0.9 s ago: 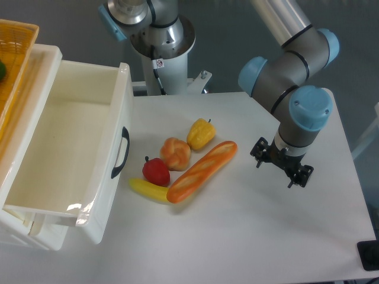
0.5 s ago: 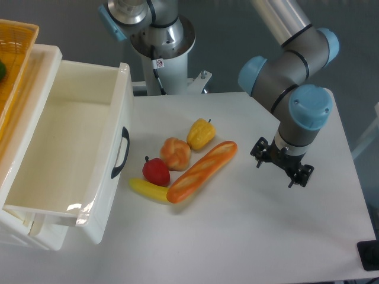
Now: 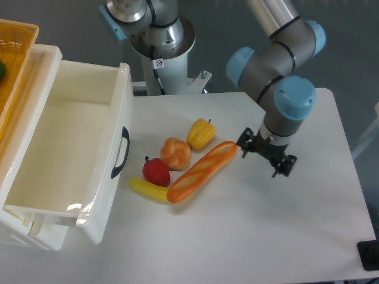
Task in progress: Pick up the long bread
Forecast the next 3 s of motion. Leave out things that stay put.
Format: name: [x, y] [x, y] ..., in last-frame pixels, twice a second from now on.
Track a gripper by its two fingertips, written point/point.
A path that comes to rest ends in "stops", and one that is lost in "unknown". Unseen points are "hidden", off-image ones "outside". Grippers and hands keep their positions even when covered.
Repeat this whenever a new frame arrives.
long baguette bread: [202, 172] [202, 172] [202, 172] [202, 171] [203, 168] [211, 172] [244, 179]
yellow banana: [162, 192] [162, 192] [162, 192] [162, 192] [164, 193] [168, 195] [169, 195]
gripper: [275, 172]/[247, 154] [239, 179]/[211, 162] [207, 183]/[181, 166] [198, 188]/[176, 173] [197, 185]/[185, 177] [200, 183]/[198, 182] [232, 187]/[232, 187]

